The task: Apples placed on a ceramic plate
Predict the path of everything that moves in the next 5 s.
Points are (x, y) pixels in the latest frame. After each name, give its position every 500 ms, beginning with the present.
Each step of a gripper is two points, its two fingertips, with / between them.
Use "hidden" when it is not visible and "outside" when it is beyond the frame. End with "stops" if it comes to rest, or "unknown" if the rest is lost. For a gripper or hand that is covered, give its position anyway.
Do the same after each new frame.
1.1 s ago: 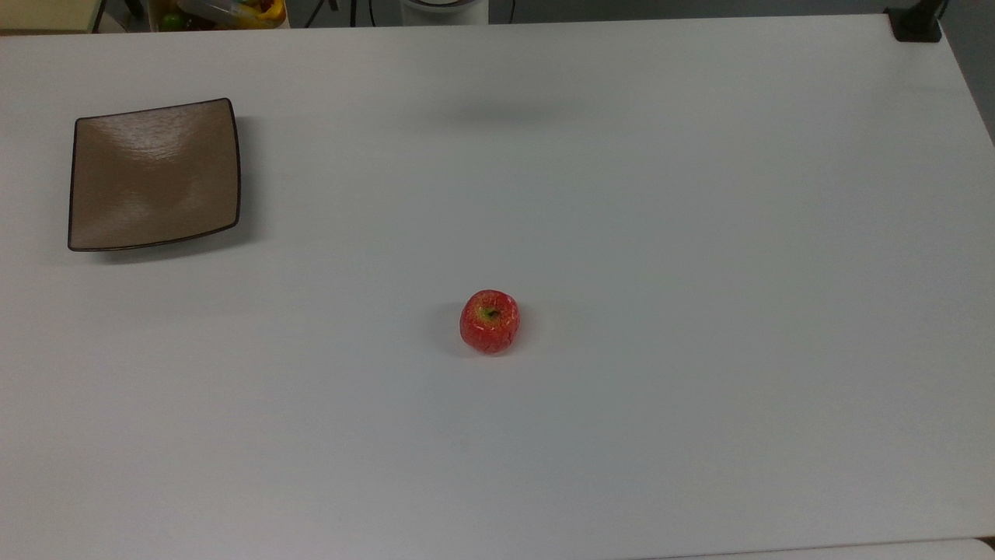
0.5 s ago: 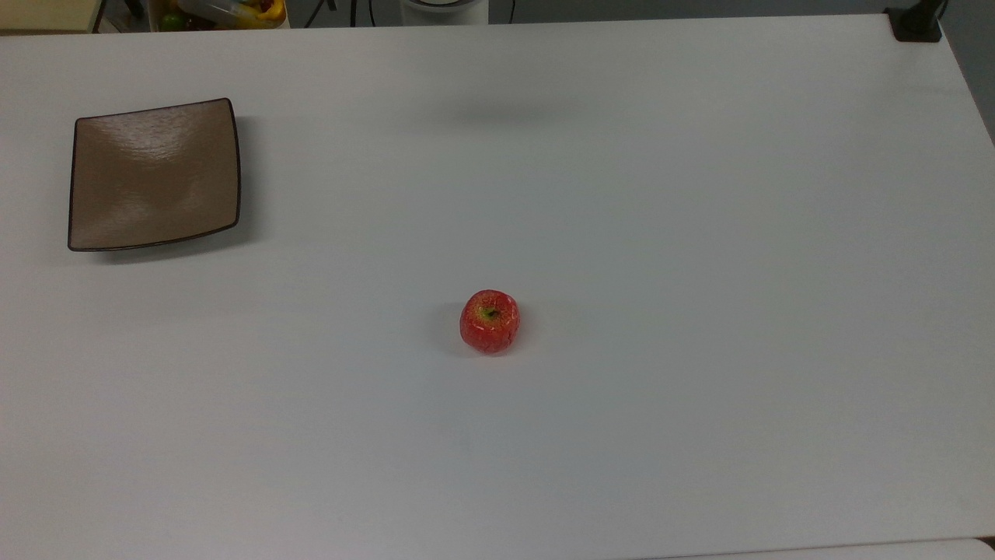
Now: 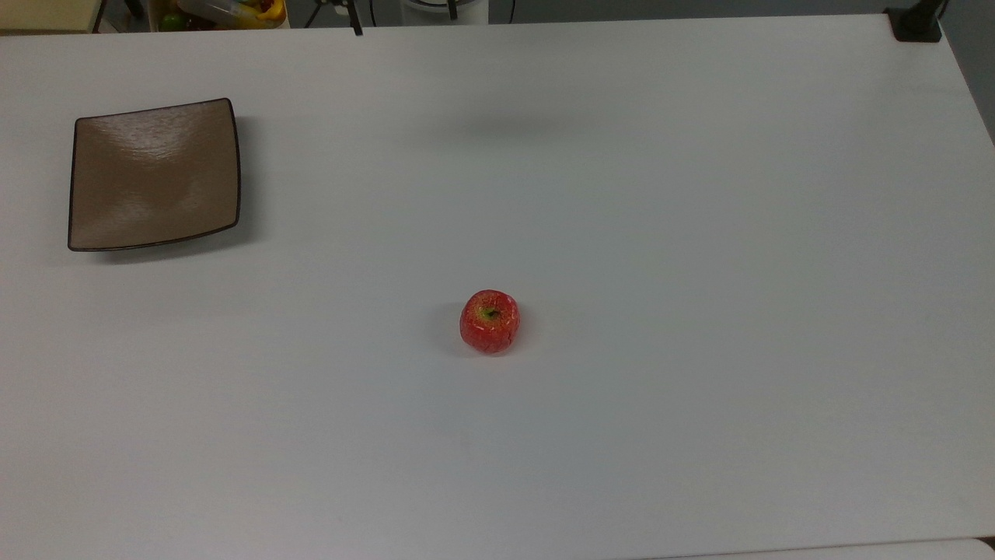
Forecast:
red apple: (490, 322) (490, 322) (490, 322) (490, 322) (490, 322) (490, 322) (489, 322) (488, 322) (443, 246) (386, 109) (284, 68)
black two-finger gripper: (359, 34)/(454, 19) (395, 125)/(488, 107) (430, 224)/(521, 205) (448, 286)/(531, 269) (459, 323)/(537, 305) (457, 341)/(530, 325) (457, 346)/(525, 331) (458, 346)/(520, 333) (406, 268)/(482, 261) (348, 137)/(432, 128) (250, 97)/(331, 82)

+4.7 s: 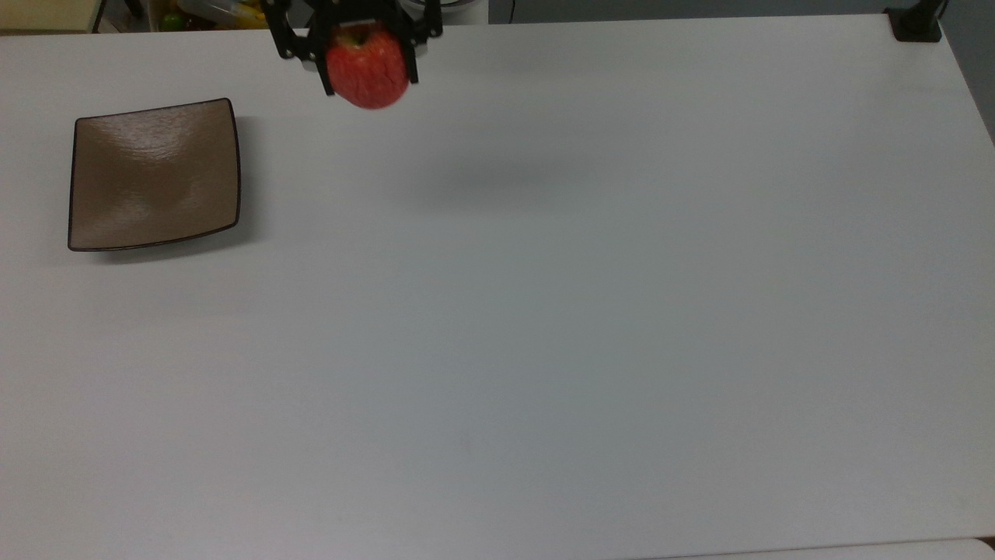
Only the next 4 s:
red apple: (367, 65) (238, 69) (135, 96) (146, 143) (153, 176) stops
black two-finger gripper: (330, 95)/(415, 82) (206, 99)/(285, 82) (107, 124)/(179, 107) (109, 167)/(185, 149) (108, 181)/(190, 166) (109, 125)/(198, 116) (151, 42)/(241, 39) outside outside

